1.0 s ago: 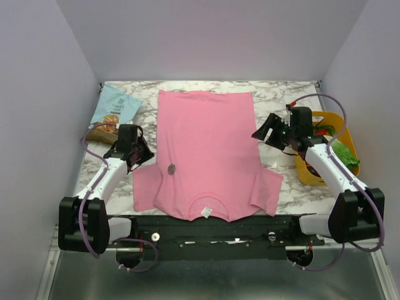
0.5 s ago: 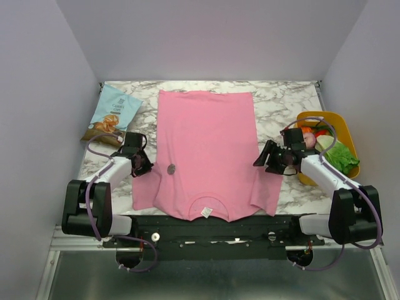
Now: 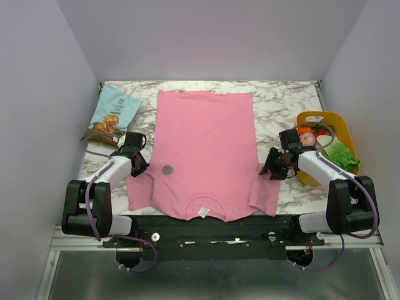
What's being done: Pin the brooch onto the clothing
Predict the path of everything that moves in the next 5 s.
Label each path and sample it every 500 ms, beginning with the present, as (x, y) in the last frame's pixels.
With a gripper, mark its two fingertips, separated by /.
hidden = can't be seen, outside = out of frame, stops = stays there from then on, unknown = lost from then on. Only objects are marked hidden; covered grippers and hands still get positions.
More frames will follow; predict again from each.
robot's left gripper: (141, 170)/(141, 170) (139, 172)/(139, 172) (139, 145)/(139, 145) (142, 144)/(142, 144) (145, 154)/(145, 154) (148, 178)/(148, 178) (139, 181)/(139, 181) (134, 177)/(134, 177) (138, 151)/(138, 151) (131, 132)/(154, 128) (134, 129)/(155, 127)
robot's right gripper: (261, 173)/(270, 178) (268, 180)/(268, 180) (268, 176)/(268, 176) (281, 175)/(281, 175) (279, 157)/(279, 157) (260, 148)/(260, 148) (258, 157)/(258, 157) (259, 158)/(259, 158) (261, 140)/(261, 140) (259, 132)/(278, 132) (267, 129)/(286, 127)

